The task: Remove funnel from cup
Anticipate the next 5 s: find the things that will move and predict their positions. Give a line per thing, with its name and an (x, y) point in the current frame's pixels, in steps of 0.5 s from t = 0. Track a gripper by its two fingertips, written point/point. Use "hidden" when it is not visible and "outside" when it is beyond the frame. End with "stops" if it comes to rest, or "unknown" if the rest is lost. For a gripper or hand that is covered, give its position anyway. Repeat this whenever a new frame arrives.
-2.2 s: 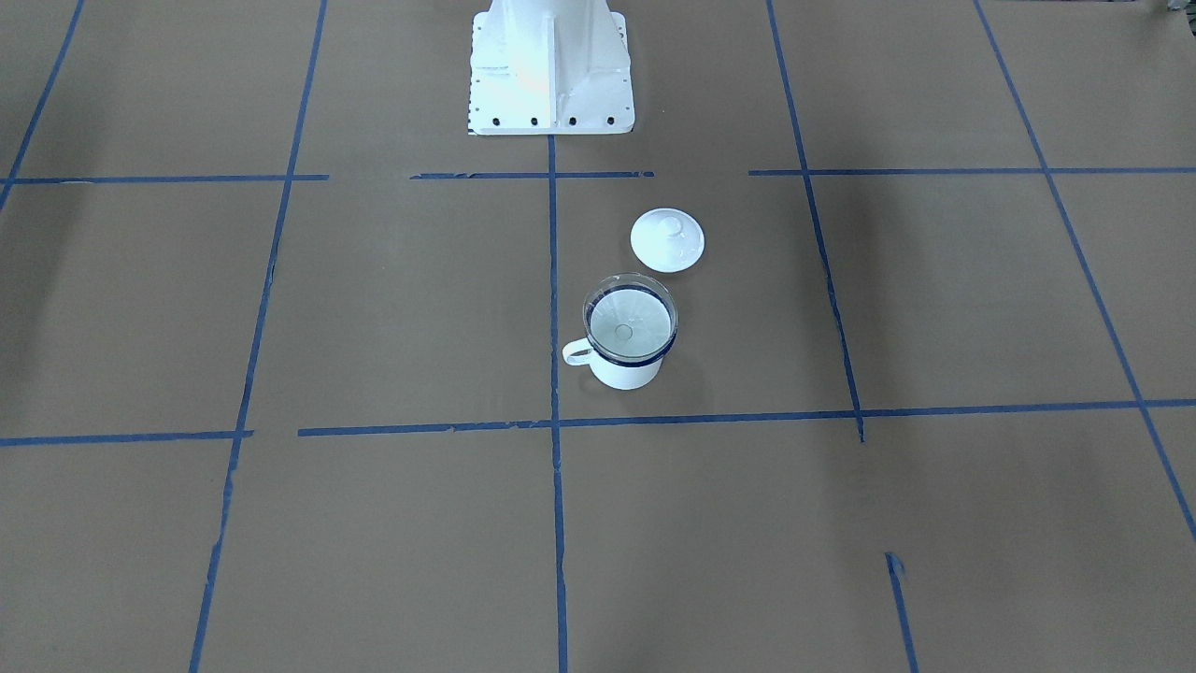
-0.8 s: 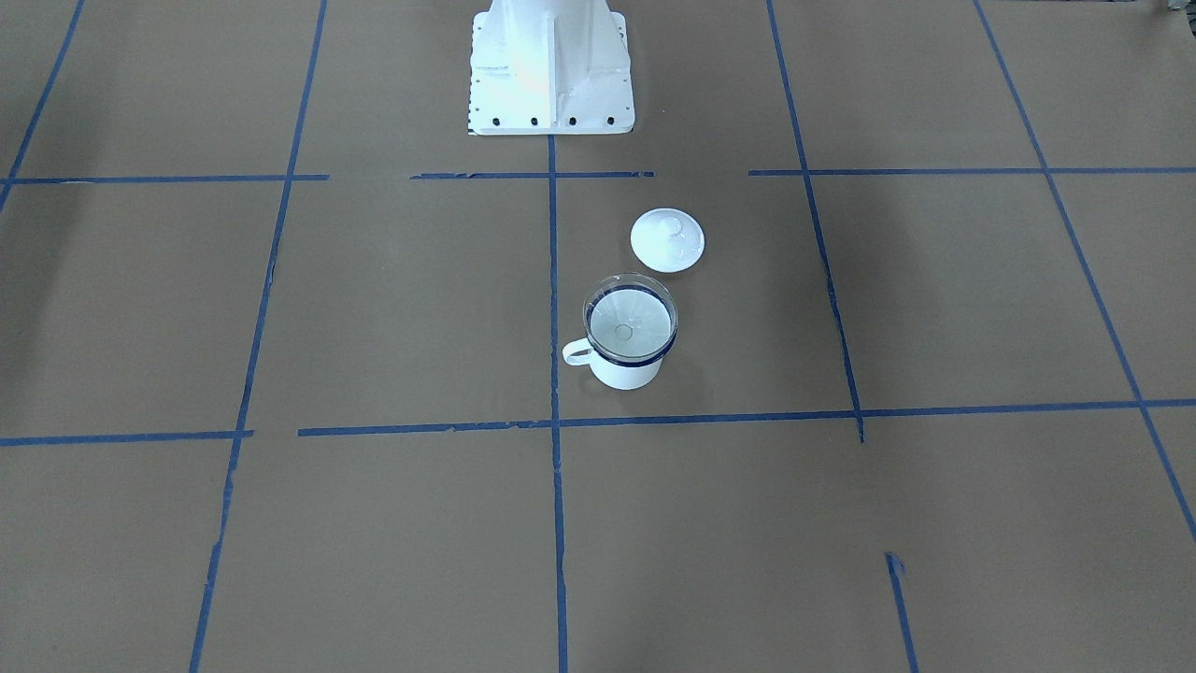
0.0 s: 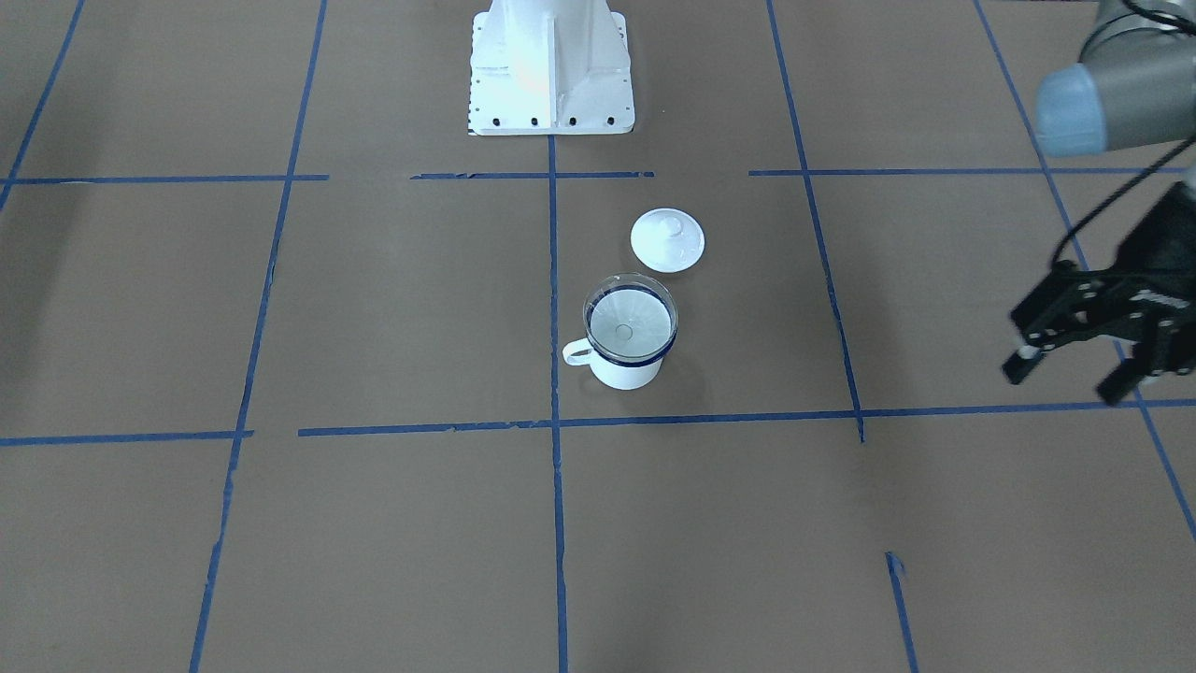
clear plastic funnel: (630, 325) hidden hidden (630, 325) (630, 325) (631, 324) (633, 322) (638, 320) (649, 320) (688, 333) (727, 346)
robot's left gripper: (1121, 395)/(1028, 374) (805, 352)/(722, 362) (662, 335)/(587, 361) (627, 331)/(566, 354) (615, 332)/(574, 347) (612, 338)/(590, 346) (606, 341)/(597, 344) (601, 341)/(599, 342) (604, 315)/(602, 316) (610, 269)/(607, 270) (663, 316)/(660, 317)

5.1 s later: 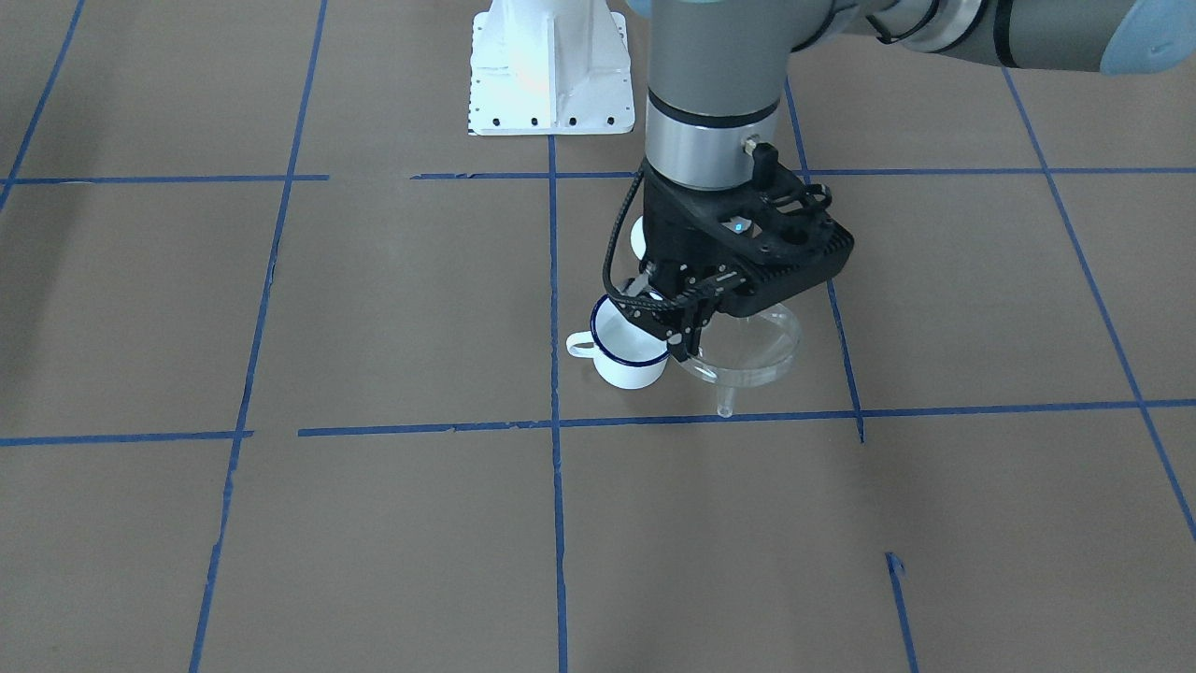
clear plastic funnel: (738, 350) (778, 434) (803, 489) (796, 487) (790, 485) (790, 486) stops
robot's left gripper: (684, 352)/(681, 353) (749, 495)/(746, 497) (759, 493)/(757, 494) (754, 490)/(752, 491) (756, 491)/(754, 492) (773, 474)/(730, 494) (793, 377)/(718, 390) (746, 257)/(673, 264) (689, 219)/(627, 222) (683, 226)/(627, 229) (693, 227)/(640, 233)

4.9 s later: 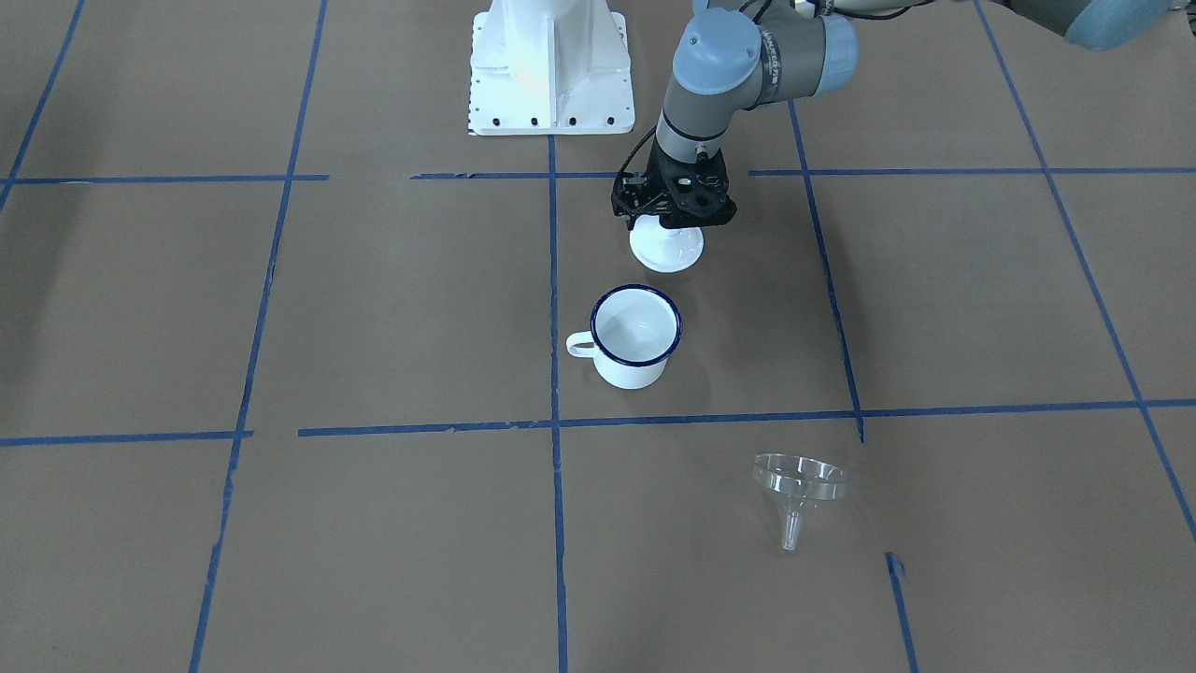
white round lid: (667, 239) (666, 240) (666, 241) (666, 234) (669, 240) (669, 277) (657, 325) (651, 329) (645, 327) stops
robot's left gripper: (689, 226)/(635, 231) (696, 230)/(646, 236) (683, 232)/(656, 235) (686, 225)/(663, 228) (683, 215)/(657, 220) (690, 267)/(661, 274) (676, 310)/(647, 316) (664, 324)/(636, 329) (664, 318)/(636, 324) (658, 309)/(630, 315) (658, 303)/(631, 309)

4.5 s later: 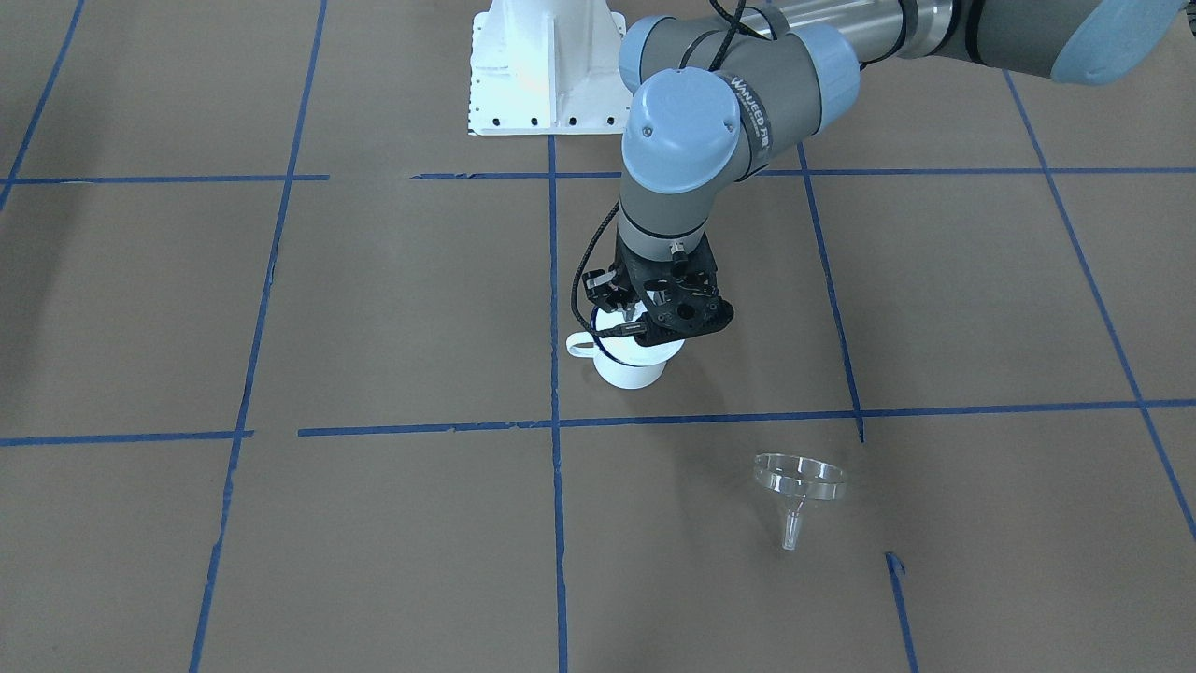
robot's left gripper: (659, 310)/(631, 316) (658, 303)/(631, 309) (657, 302)/(630, 308) (653, 299)/(626, 304) (666, 282)/(597, 293) (695, 269)/(620, 275) (952, 295)/(858, 287) outside outside outside outside

